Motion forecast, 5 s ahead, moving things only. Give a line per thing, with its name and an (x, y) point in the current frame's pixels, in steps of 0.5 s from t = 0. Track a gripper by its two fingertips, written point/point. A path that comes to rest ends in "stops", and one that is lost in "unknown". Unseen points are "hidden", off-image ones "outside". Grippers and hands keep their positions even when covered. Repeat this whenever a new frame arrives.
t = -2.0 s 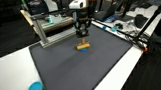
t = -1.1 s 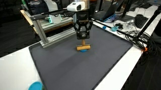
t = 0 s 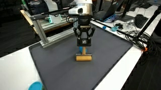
wooden roller with black grip block: (84, 51) (91, 49) (97, 40) (90, 40) (89, 40) (89, 40) (87, 40) (85, 41) (82, 42) (76, 38) (76, 34)
gripper: (81, 43)/(87, 43) (85, 42)/(92, 41) (93, 29)/(99, 26) (89, 31)/(92, 28) (85, 32)/(88, 29) (89, 30)/(90, 27) (82, 33)/(80, 30) (82, 33)/(80, 30) (79, 36)/(77, 32) (72, 30)/(70, 28) (74, 24)/(71, 22)

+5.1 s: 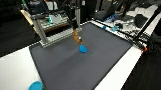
wooden roller with black grip block: (76, 34) (78, 32) (81, 34) (83, 35) (85, 37) (84, 41) (82, 43) (83, 43) (83, 43) (84, 44) (86, 44)
gripper: (74, 24)/(71, 23) (78, 23)/(76, 21) (81, 25)/(79, 23) (83, 26)/(81, 24) (84, 29)/(82, 27) (83, 33)/(81, 30) (82, 36)/(80, 33) (83, 36)/(81, 33) (84, 37)/(82, 33) (85, 37)/(83, 34) (85, 37)/(83, 34)

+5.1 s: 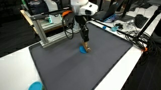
wooden roller with black grip block: (86, 44) (88, 44) (82, 39) (81, 38) (82, 31) (85, 32) (86, 36) (87, 39) (86, 41) stops
gripper: (85, 38)/(83, 34) (86, 37)/(84, 33) (78, 30)/(77, 27) (81, 30)/(80, 27) (84, 22)/(81, 20) (90, 22)/(87, 20) (89, 29)/(87, 26) (91, 32)/(89, 29) (90, 34)/(88, 31) (91, 36)/(89, 33) (92, 36)/(90, 33)

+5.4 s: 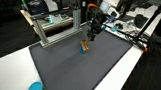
wooden roller with black grip block: (87, 42) (87, 42) (86, 42) (86, 42) (84, 44) (80, 45) (80, 37) (77, 20) (75, 15) (76, 14) (75, 14)
gripper: (92, 37)/(90, 34) (92, 37)/(90, 34) (92, 37)/(90, 34) (92, 37)/(90, 34) (91, 38)/(89, 35) (83, 42)/(82, 38) (84, 30)/(84, 26) (75, 10)/(76, 6) (71, 6)/(73, 3) (72, 4)/(76, 1) outside

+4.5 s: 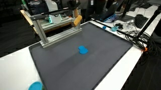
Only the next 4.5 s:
wooden roller with black grip block: (76, 14) (75, 14) (73, 14) (72, 14) (71, 14) (70, 15) stops
gripper: (72, 5)/(75, 2) outside (69, 1)/outside (69, 5)/(73, 4) (67, 7)/(71, 6) (66, 6)/(70, 4) (62, 4)/(69, 1) (58, 2)/outside stops

